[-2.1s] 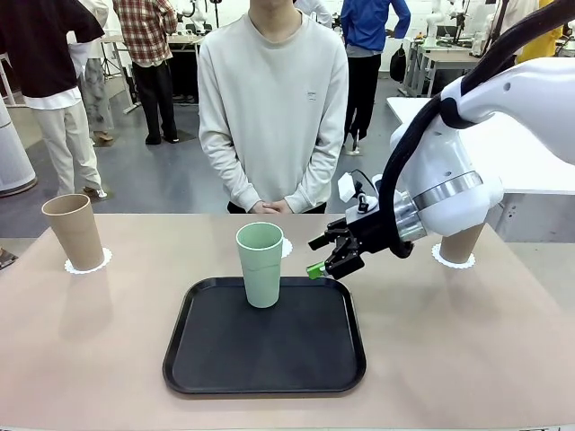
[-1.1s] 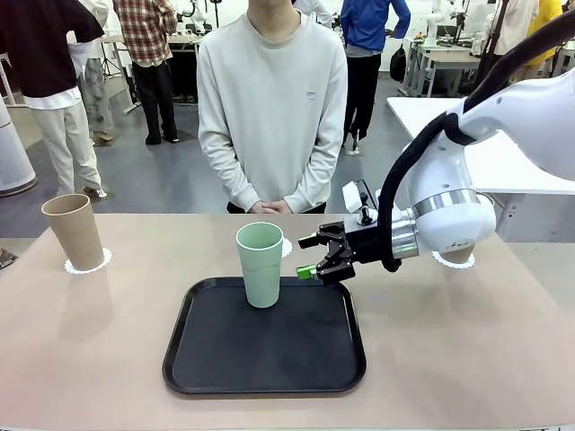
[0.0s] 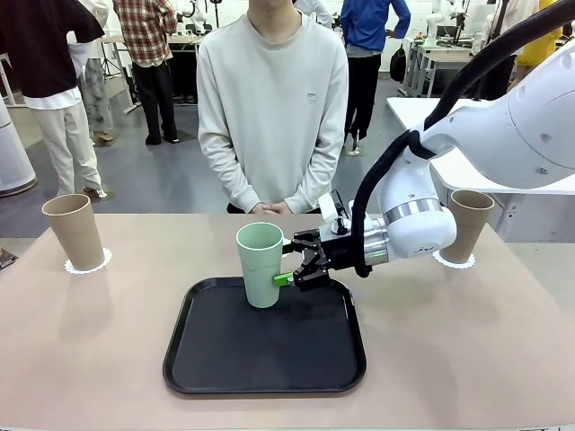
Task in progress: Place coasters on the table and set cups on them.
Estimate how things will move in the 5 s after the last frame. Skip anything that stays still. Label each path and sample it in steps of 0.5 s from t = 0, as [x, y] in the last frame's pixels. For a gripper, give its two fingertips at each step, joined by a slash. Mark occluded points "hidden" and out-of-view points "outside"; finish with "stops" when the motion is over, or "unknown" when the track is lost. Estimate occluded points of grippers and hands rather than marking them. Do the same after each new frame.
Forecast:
light green cup: [261, 264] [261, 264] [261, 263] [261, 240] [261, 194] [266, 190] [282, 177] [280, 174] [280, 175] [278, 179] [273, 196]
robot's right gripper: [274, 253]/[274, 280] [260, 256]/[261, 284] [248, 271]/[248, 274] [257, 249]/[254, 269] [257, 193]/[247, 211] [263, 190]/[252, 207] [283, 177]/[275, 191] [276, 174]/[270, 187] [276, 174]/[270, 187] [272, 178]/[268, 195] [267, 192]/[266, 211]

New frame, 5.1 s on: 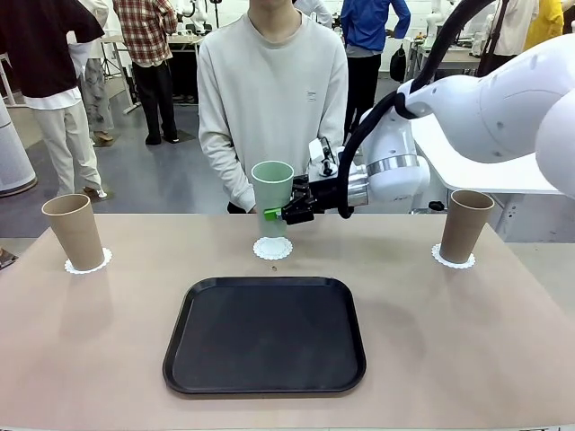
light green cup: [272, 199] [272, 206] [272, 212] [271, 217] stops
robot's right gripper: [267, 195]/[265, 214] [266, 208]/[265, 226] [266, 213]/[265, 229] [266, 214]/[265, 231] [266, 215]/[265, 231] [268, 216]/[267, 233] [271, 219]/[270, 235] [285, 216]/[284, 232] [317, 216]/[308, 230] [398, 240]/[380, 264] [420, 177]/[386, 201]

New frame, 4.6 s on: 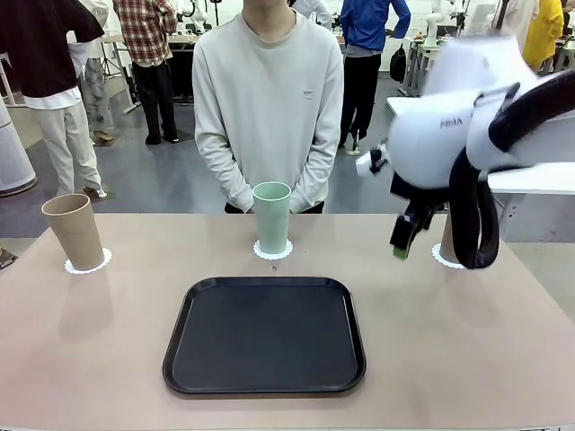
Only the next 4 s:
robot's right gripper: [418, 230]/[396, 256] [413, 178]/[380, 199] [407, 179]/[374, 199] [408, 177]/[375, 197] [411, 181]/[379, 192] [477, 221]/[474, 204] [490, 238]/[513, 196] [515, 247]/[531, 198] [511, 251]/[528, 203]

